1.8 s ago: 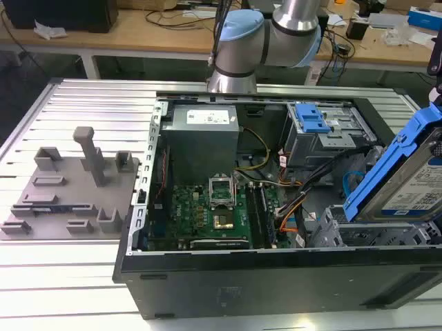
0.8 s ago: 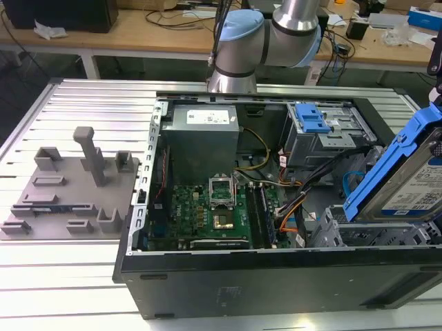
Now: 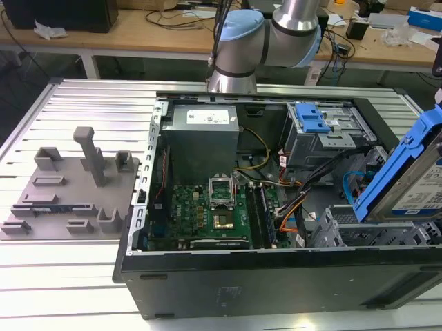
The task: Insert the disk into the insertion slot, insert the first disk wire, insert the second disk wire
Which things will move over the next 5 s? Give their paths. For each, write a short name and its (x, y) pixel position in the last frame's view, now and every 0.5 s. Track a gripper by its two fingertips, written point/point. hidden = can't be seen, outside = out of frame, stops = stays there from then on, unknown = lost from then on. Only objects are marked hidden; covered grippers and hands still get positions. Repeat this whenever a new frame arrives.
hard disk in blue caddy: (428, 170) (425, 167) (423, 167) (422, 167) (420, 164) (414, 157) (414, 157) (413, 157) (412, 159) (409, 161) (407, 164)
gripper: (432, 131)/outside (430, 130)/outside (426, 130)/(441, 150) (426, 130)/(441, 150) (424, 127)/(439, 147) (417, 121)/(431, 139) (415, 120)/(429, 139) (416, 121)/(430, 140) (414, 124)/(428, 142) (411, 127)/(425, 145) (408, 129)/(421, 147)

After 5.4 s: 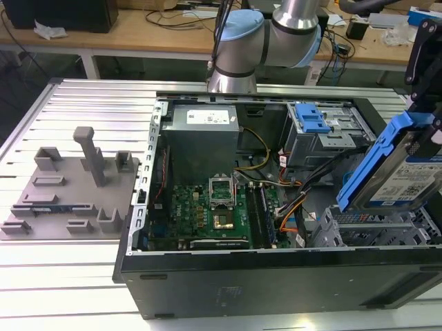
hard disk in blue caddy: (406, 166) (405, 168) (404, 169) (402, 171) (401, 173) (400, 175) (399, 177) (396, 181) (393, 186) (389, 191) (386, 196)
gripper: (407, 132)/(420, 150) (405, 134)/(418, 152) (404, 136)/(416, 154) (403, 138)/(415, 156) (402, 139)/(414, 157) (400, 142)/(412, 160) (398, 145)/(410, 163) (395, 150)/(406, 168) (392, 155)/(403, 173) (388, 160)/(399, 178) (385, 167)/(395, 185)

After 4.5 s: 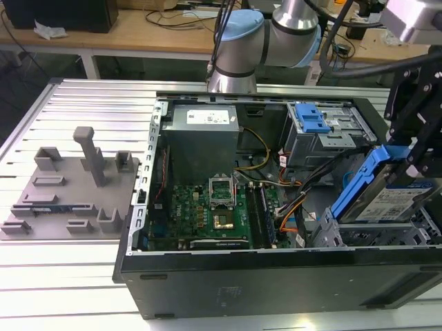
hard disk in blue caddy: (389, 191) (386, 196) (381, 203) (371, 215) (362, 228) stops
gripper: (388, 160)/(399, 178) (385, 167)/(395, 185) (380, 174)/(390, 192) (377, 169)/(393, 199) (377, 168)/(394, 199) (377, 169)/(393, 199) (377, 169)/(393, 199) (376, 167)/(392, 198) (371, 162)/(388, 189) (377, 171)/(397, 196) (378, 171)/(400, 194)

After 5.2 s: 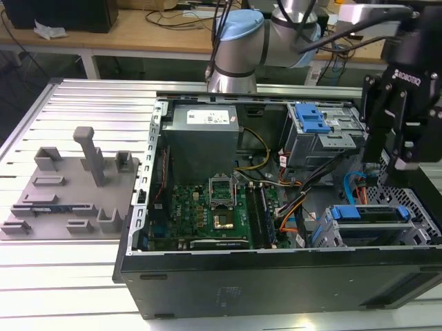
gripper: (374, 164)/(395, 185) (364, 148)/(383, 166) (370, 142)/(388, 158) (383, 145)/(403, 161) (379, 148)/(395, 163) (373, 141)/(388, 154) (374, 140)/(390, 150) (376, 144)/(393, 154) (376, 150)/(392, 159) (374, 158)/(385, 165) (372, 161)/(382, 168)

